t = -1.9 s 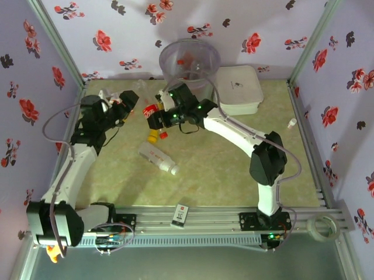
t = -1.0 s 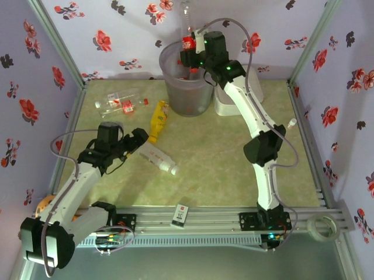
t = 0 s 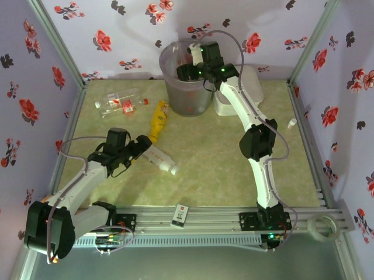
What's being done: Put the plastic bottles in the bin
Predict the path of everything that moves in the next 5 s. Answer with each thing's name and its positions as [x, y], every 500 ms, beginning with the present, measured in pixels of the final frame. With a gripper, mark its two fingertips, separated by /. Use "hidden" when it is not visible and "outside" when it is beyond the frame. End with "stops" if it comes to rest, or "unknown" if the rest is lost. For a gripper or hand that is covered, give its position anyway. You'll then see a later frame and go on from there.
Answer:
frosted white bottle: [158, 157] [158, 157] [158, 157] [160, 157] [160, 157] [158, 154] [158, 141] [160, 135] [160, 131] [163, 123] [177, 80]
robot's left gripper: [136, 156]/[149, 143] [136, 156]/[149, 144] [139, 157]/[153, 145] [144, 154]/[155, 144] [147, 155]/[156, 146] [144, 148]/[152, 141] [147, 132]/[154, 126] [150, 126]/[157, 121] [150, 125]/[157, 119] [141, 125]/[153, 114] [135, 143]/[148, 130]
robot's right gripper: [179, 72]/[193, 67] [178, 70]/[193, 65] [191, 66]/[208, 59] [199, 111]/[215, 106] [199, 121]/[215, 117] [187, 129]/[202, 125] [162, 142]/[175, 139] [158, 146]/[169, 146] [158, 147]/[166, 147] [163, 144]/[172, 143] [177, 104]/[187, 100]

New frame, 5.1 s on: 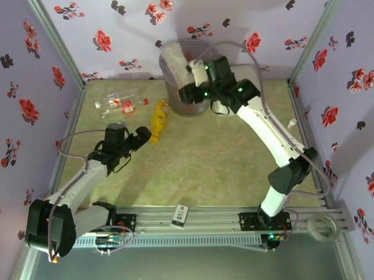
clear cola bottle with red label: hidden [191, 77] [190, 78] [188, 82] [186, 85] stops
frosted white bottle: [180, 70] [188, 55] [189, 51] [186, 62] [189, 71] stops
robot's left gripper: [135, 145]/[148, 133] [136, 150]/[151, 139] [136, 150]/[151, 139] [136, 150]/[151, 139] [134, 150]/[151, 140] [140, 127]/[158, 121] [144, 126]/[162, 125] [148, 132]/[160, 132] [151, 132]/[157, 132] [149, 128]/[154, 128] [155, 132]/[160, 132]
robot's right gripper: [181, 94]/[191, 89] [190, 65]/[201, 62] [189, 69]/[198, 67] [185, 69]/[199, 65] [184, 66]/[199, 61] [196, 65]/[218, 59] [224, 101]/[246, 102] [231, 118]/[253, 121] [231, 118]/[252, 121] [225, 119]/[245, 122] [181, 124]/[198, 126]

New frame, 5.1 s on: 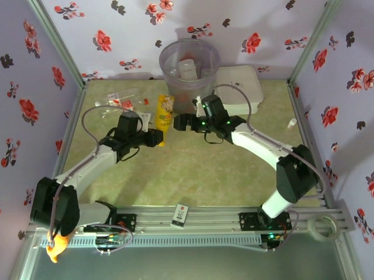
yellow bottle: [164, 118] [169, 120] [172, 115] [184, 89] [202, 52] [207, 43] [202, 52] [198, 62] [198, 62] [201, 67] [205, 72]
robot's left gripper: [158, 134]/[163, 134] [165, 135]/[169, 136] [162, 134]/[174, 135] [151, 129]/[166, 132] [151, 132]/[165, 131] [148, 132]/[163, 131] [147, 135]/[162, 133] [147, 135]/[162, 133] [147, 135]/[162, 133] [146, 134]/[161, 131] [117, 107]/[135, 102]
robot's right gripper: [175, 123]/[192, 124] [165, 115]/[178, 118] [167, 114]/[175, 115] [176, 80]/[186, 78] [206, 36]/[217, 36] [203, 45]/[212, 45] [200, 58]/[209, 58] [195, 58]/[212, 57] [199, 50]/[207, 50] [195, 55]/[203, 55] [200, 41]/[216, 40]

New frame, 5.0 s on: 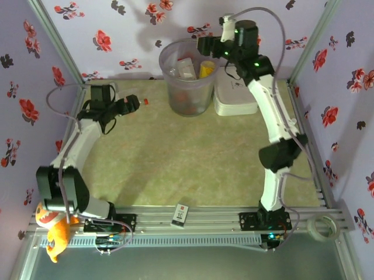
clear cola bottle with red label: [123, 107] [123, 107] [124, 110] [129, 123] [136, 140] [143, 158] [149, 172] [151, 181] [154, 184] [159, 171] [166, 154]
clear bottle with white cap: [118, 99] [118, 99] [118, 100] [119, 109] [120, 116] [121, 122] [122, 125] stops
robot's left gripper: [117, 108]/[135, 102] [102, 97]/[119, 91] [107, 90]/[122, 86] [109, 107]/[124, 102] [111, 121]/[127, 114] [126, 121]/[145, 117] [131, 156]/[150, 151] [137, 171]/[157, 167] [145, 189]/[162, 191] [149, 183]/[158, 185] [161, 158]/[169, 159]
robot's right gripper: [199, 41]/[215, 40] [218, 91]/[234, 90] [226, 112]/[243, 111] [228, 115]/[244, 115] [227, 116]/[243, 117] [185, 145]/[197, 147] [167, 156]/[175, 159] [172, 150]/[180, 154] [199, 126]/[209, 131] [199, 129]/[211, 134] [173, 130]/[185, 134]

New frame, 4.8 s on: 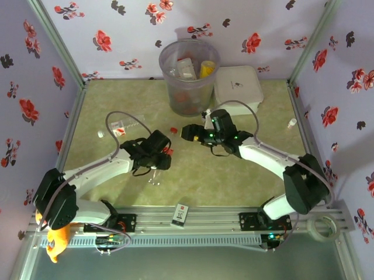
clear cola bottle with red label: [164, 157] [169, 150] [170, 148] [175, 134] [190, 87] [200, 53] [201, 45] [200, 48] [197, 55] [195, 57] [195, 59]
robot's left gripper: [158, 161]/[167, 162] [164, 153]/[172, 154] [163, 151]/[174, 153] [156, 142]/[176, 145] [144, 145]/[165, 145] [147, 144]/[167, 144] stops
robot's right gripper: [182, 134]/[195, 138] [170, 128]/[179, 132] [172, 126]/[176, 128] [177, 113]/[182, 114] [193, 65]/[199, 63] [206, 20]/[214, 19] [204, 20]/[211, 19] [205, 31]/[211, 30] [203, 37]/[209, 37] [202, 41]/[208, 42] [200, 42]/[205, 42]

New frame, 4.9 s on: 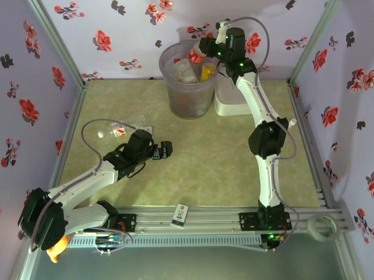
frosted white bottle: [187, 74] [185, 73] [185, 75] [185, 75] [183, 76] [179, 81] stops
clear bottle with white cap: [122, 126] [122, 126] [122, 126] [122, 126] [122, 126] [122, 126] [122, 126] [122, 126] [125, 132] [135, 135] [137, 135]
robot's left gripper: [149, 146]/[169, 145] [149, 146]/[168, 144] [149, 145]/[168, 144] [148, 145]/[168, 144] [149, 144]/[168, 143] [133, 133]/[153, 127] [110, 118]/[131, 114] [99, 123]/[118, 117] [107, 131]/[125, 123] [127, 141]/[144, 133] [126, 141]/[146, 138]
robot's right gripper: [200, 41]/[206, 42] [197, 52]/[209, 52] [209, 46]/[223, 45] [231, 33]/[237, 35] [219, 47]/[224, 49] [221, 44]/[231, 48] [232, 78]/[247, 81] [237, 107]/[253, 110] [237, 110]/[252, 113] [236, 112]/[252, 114] [237, 113]/[252, 116]

